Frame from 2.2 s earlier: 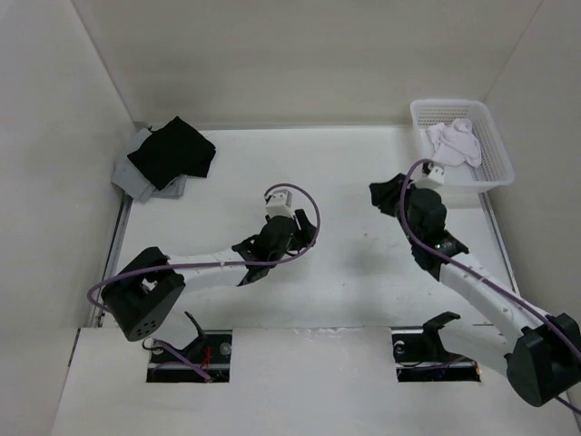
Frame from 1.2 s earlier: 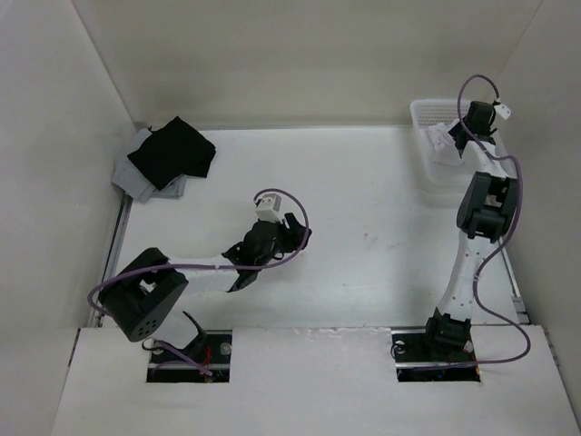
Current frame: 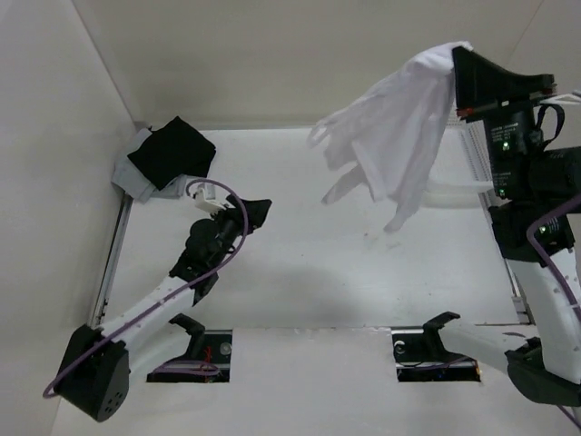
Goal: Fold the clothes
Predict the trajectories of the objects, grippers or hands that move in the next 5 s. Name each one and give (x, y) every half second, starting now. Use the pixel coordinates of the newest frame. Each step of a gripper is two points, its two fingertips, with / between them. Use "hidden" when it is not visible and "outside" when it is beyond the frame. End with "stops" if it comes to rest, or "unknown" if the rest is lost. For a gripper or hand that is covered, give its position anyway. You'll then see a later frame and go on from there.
white tank top: (392, 132) (335, 231) (326, 250) (325, 249) (322, 247) (317, 244) (316, 243) (314, 242) (306, 248) (298, 256) (297, 253)
robot's left gripper: (256, 205)/(268, 200) (222, 224)/(233, 215) (263, 260)/(279, 258) (275, 219)/(278, 218) (306, 233)/(311, 233) (313, 303)/(329, 307) (322, 306)/(337, 309) (328, 306)/(332, 307) (285, 291)/(289, 291) (263, 281)/(266, 280) (259, 278)/(262, 277)
robot's right gripper: (454, 45)/(454, 45) (325, 192)/(326, 193) (337, 210)/(338, 210) (347, 253)/(349, 254) (355, 251)/(355, 251) (374, 240)/(378, 242) (368, 244)/(372, 245) (367, 244)/(372, 247) (357, 254)/(364, 257) (332, 277)/(332, 277) (317, 301)/(320, 300)

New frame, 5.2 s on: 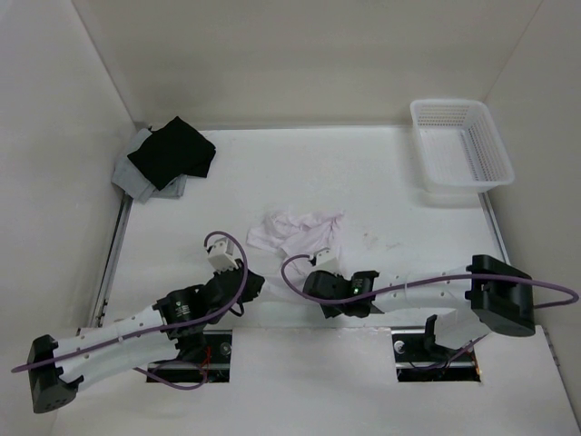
white tank top: (297, 253) (300, 248) (305, 238) (312, 219) (300, 221) (296, 223) (297, 224) (298, 226) (295, 234) (303, 204) (305, 197)
robot's left gripper: (260, 278)/(263, 278) (260, 278)/(263, 277) (254, 262)/(257, 261) (165, 173)/(166, 172) (207, 134)/(209, 132) (201, 74)/(203, 72) (205, 103)/(207, 101) (224, 251)/(226, 249) (233, 222)/(235, 220) (248, 142)/(256, 135) (233, 226)/(242, 219)
robot's right gripper: (325, 305)/(331, 302) (328, 304)/(329, 304) (335, 286)/(335, 286) (468, 172)/(468, 172) (384, 130)/(384, 130) (364, 58)/(364, 58) (378, 117)/(378, 117) (351, 289)/(351, 289) (358, 241)/(358, 241) (357, 145)/(361, 148) (352, 222)/(352, 222)

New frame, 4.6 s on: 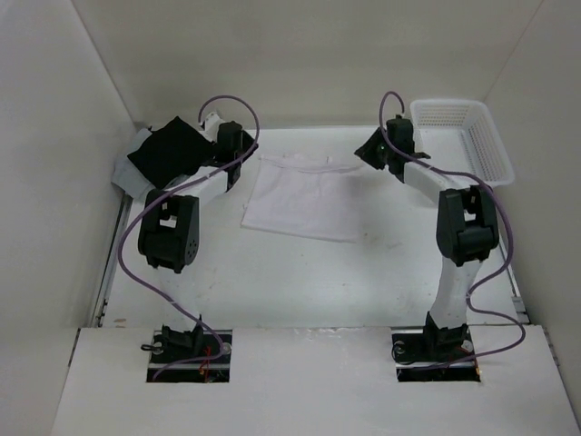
white tank top: (305, 197) (305, 197) (305, 197) (305, 198) (304, 199) (302, 221) (299, 246) (298, 238) (301, 225) (300, 239) (302, 244)
robot's left gripper: (244, 147)/(253, 140) (232, 230)/(242, 221) (241, 225)/(246, 220) (242, 224)/(244, 222) (242, 227)/(244, 225) (228, 199)/(229, 198) (208, 189)/(210, 188) (232, 198)/(234, 196) (228, 204)/(230, 202) (231, 235)/(233, 233) (231, 246)/(236, 242)
robot's right gripper: (356, 153)/(361, 157) (352, 226)/(352, 226) (350, 236)/(356, 240) (352, 237)/(357, 242) (353, 238)/(353, 238) (362, 222)/(362, 222) (384, 211)/(384, 211) (355, 185)/(355, 185) (365, 207)/(365, 207) (366, 244)/(366, 244) (366, 250)/(375, 256)

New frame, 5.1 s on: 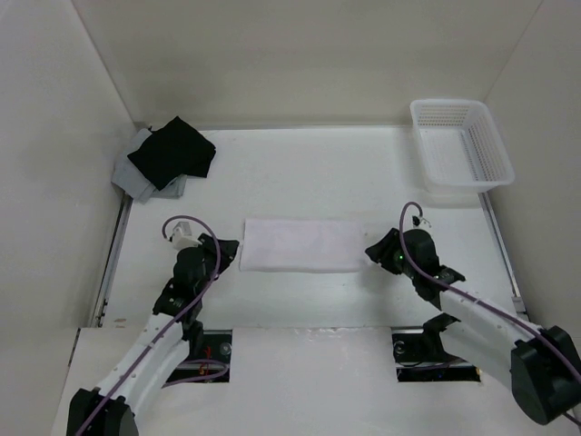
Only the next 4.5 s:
white tank top: (303, 245) (311, 245) (336, 243) (330, 243) (321, 243) stops
robot's left gripper: (231, 246)/(236, 242) (246, 243)/(252, 239) (260, 241)/(266, 237) (255, 229)/(261, 225) (260, 237)/(267, 234) (296, 243)/(302, 241) (295, 245)/(299, 244) (290, 253)/(293, 252) (279, 252)/(286, 249) (269, 250)/(274, 248)
robot's right gripper: (366, 250)/(375, 256) (355, 247)/(355, 247) (384, 224)/(384, 224) (319, 224)/(320, 224) (313, 228)/(313, 228) (306, 228)/(306, 228) (296, 222)/(298, 223) (301, 218)/(303, 219) (296, 201)/(300, 203) (310, 212)/(310, 212)

